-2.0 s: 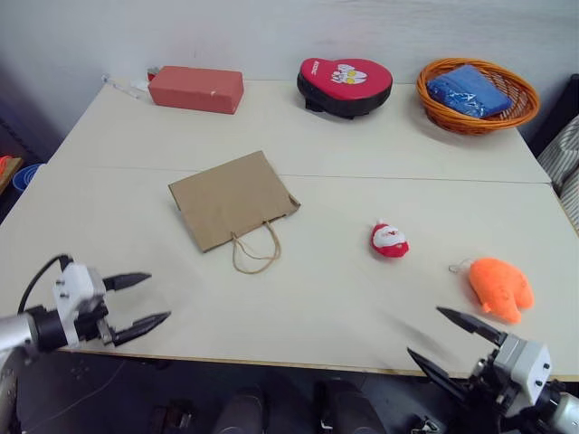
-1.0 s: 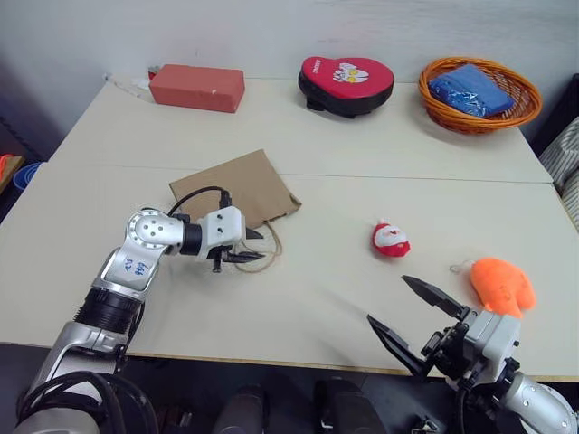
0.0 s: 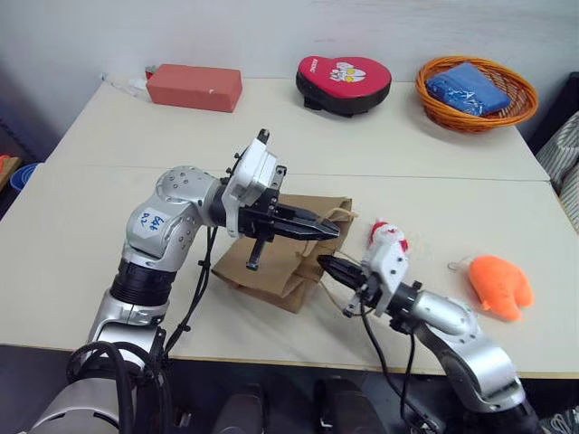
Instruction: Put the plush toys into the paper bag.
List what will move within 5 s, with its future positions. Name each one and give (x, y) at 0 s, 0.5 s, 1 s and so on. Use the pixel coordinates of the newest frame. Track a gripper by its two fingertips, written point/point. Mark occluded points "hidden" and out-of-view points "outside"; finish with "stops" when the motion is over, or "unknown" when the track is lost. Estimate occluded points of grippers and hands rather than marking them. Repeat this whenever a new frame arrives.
brown paper bag: (284, 250) (287, 256) (289, 254) (292, 244) (293, 248) (291, 252) (293, 254) (291, 253) (290, 248) (277, 240) (295, 241)
orange plush toy: (499, 286) (499, 286) (499, 286) (499, 286) (499, 286) (499, 286) (501, 283) (443, 253) (334, 249) (293, 250) (299, 250)
left gripper: (339, 230)/(339, 235) (340, 220)/(340, 225) (322, 191)/(322, 196) (327, 198)/(326, 204) (333, 214)/(332, 219) (333, 217)/(332, 222) (332, 219)/(332, 224) (331, 217)/(330, 222) (333, 209)/(332, 214) stops
right gripper: (319, 257)/(318, 260) (297, 257)/(295, 261) (299, 261)/(297, 264) (339, 248)/(325, 275) (504, 317)/(461, 338) (552, 301)/(500, 320) (528, 281)/(500, 292) (456, 245)/(441, 256) (336, 238)/(331, 252) (297, 238)/(290, 254) (372, 209)/(352, 246)

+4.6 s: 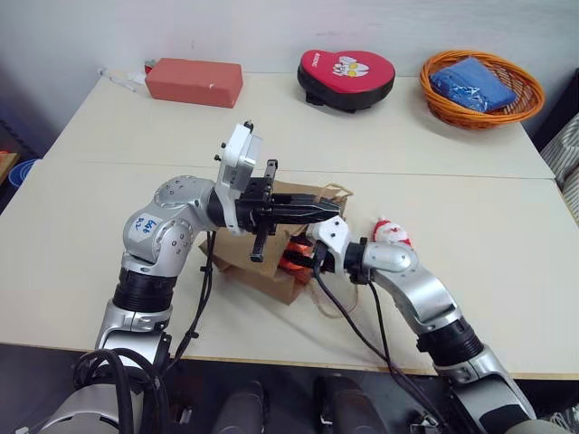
brown paper bag: (274, 239) (295, 241) (293, 244) (294, 245) (292, 245) (287, 241) (275, 225) (271, 221) (272, 230) stops
orange plush toy: (285, 250) (298, 250) (296, 253) (298, 254) (297, 254) (293, 250) (284, 234) (279, 230) (282, 238) stops
red and white Santa plush: (389, 239) (389, 239) (390, 238) (393, 239) (389, 249) (341, 257) (304, 221) (297, 211) (304, 213) (310, 216) (307, 218)
left gripper: (339, 207)/(339, 212) (333, 208)/(332, 213) (327, 210)/(326, 215) (330, 208)/(330, 214) (329, 205)/(329, 210) (330, 201)/(329, 206) (334, 198)/(334, 203) (332, 197)/(332, 203) (323, 193)/(322, 199) stops
right gripper: (289, 238)/(282, 254) (399, 222)/(375, 256) (487, 262)/(450, 287) (398, 217)/(377, 241) (382, 237)/(378, 244) (338, 246)/(333, 254) (301, 213)/(297, 220) (297, 207)/(291, 219) (332, 223)/(318, 248) (361, 252)/(349, 270) (349, 277)/(340, 287)

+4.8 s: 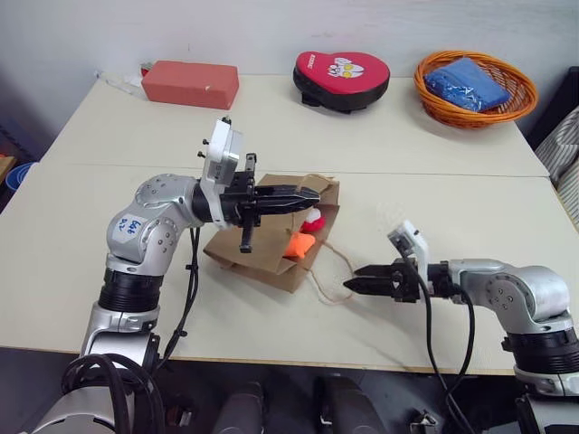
brown paper bag: (273, 232) (271, 232) (270, 231) (272, 235) (273, 235) (273, 233) (289, 225) (304, 216) (312, 212) stops
orange plush toy: (284, 241) (280, 239) (276, 238) (281, 242) (284, 242) (283, 240) (297, 226) (311, 213) stops
red and white Santa plush: (308, 218) (305, 219) (302, 221) (305, 218) (307, 218) (307, 216) (322, 204) (337, 193) (337, 189) stops
left gripper: (320, 195)/(319, 201) (321, 196)/(320, 201) (321, 196)/(320, 202) (320, 198)/(319, 203) (319, 198)/(318, 203) (318, 192)/(317, 198) (311, 168)/(311, 173) (304, 143)/(305, 149) (282, 151)/(290, 175) (255, 194)/(272, 229) (262, 208)/(287, 243)
right gripper: (354, 272)/(343, 284) (342, 283)/(336, 291) (330, 294)/(328, 297) (338, 289)/(336, 292) (350, 280)/(348, 283) (346, 263)/(344, 266) (361, 215)/(360, 219) (377, 168)/(376, 171) (382, 199)/(381, 203) (357, 238)/(355, 246) (315, 254)/(313, 259)

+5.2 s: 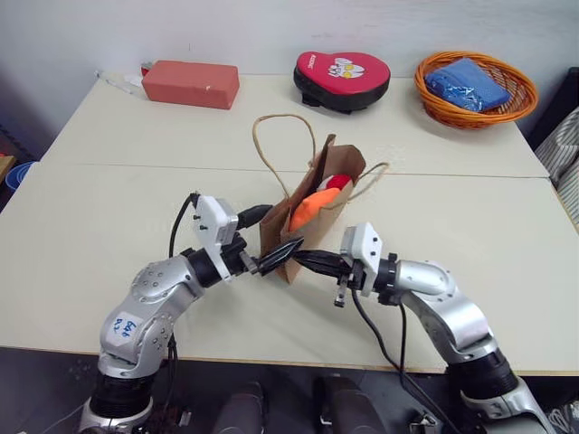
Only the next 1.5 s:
brown paper bag: (310, 212) (311, 212) (320, 240) (323, 250)
red and white Santa plush: (334, 188) (332, 187) (352, 229) hidden
left gripper: (273, 206)/(303, 239) (280, 218)/(291, 230) (277, 230)/(280, 236) (274, 235)/(274, 240)
right gripper: (294, 253)/(292, 257) (302, 260)/(300, 264) (395, 272)/(393, 276) (433, 272)/(429, 280)

